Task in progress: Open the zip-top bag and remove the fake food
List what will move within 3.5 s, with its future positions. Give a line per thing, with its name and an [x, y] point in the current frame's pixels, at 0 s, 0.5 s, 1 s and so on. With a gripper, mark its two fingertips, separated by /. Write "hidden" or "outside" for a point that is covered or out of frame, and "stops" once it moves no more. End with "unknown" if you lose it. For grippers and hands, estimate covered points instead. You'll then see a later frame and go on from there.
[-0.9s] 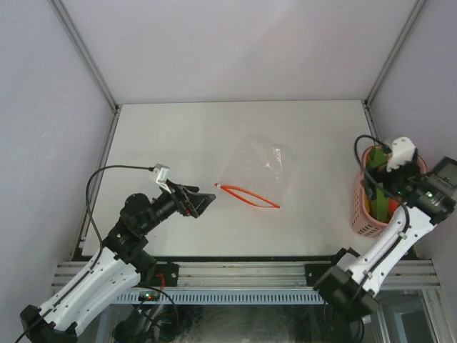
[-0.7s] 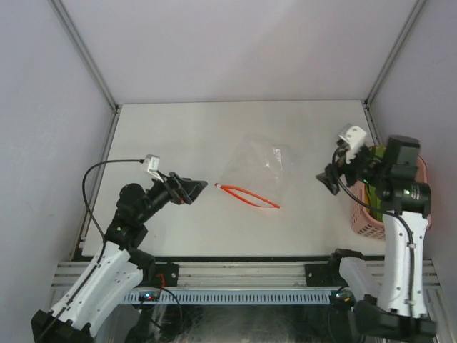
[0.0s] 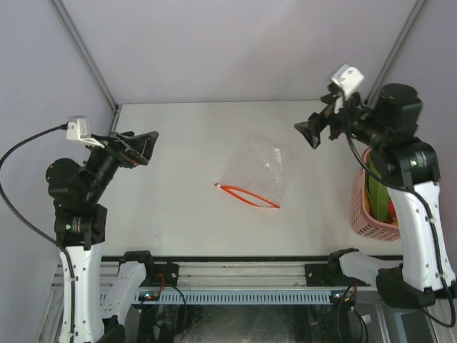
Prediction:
robot's left gripper: [135, 131]/[156, 131] [136, 144]/[158, 146] [136, 149]/[159, 151] [136, 150]/[159, 153] [138, 151]/[161, 155] [139, 154]/[163, 158] stops
robot's right gripper: [296, 124]/[321, 99] [309, 132]/[338, 108] [307, 134]/[335, 116] [311, 133]/[339, 115] [311, 132]/[340, 115] stops

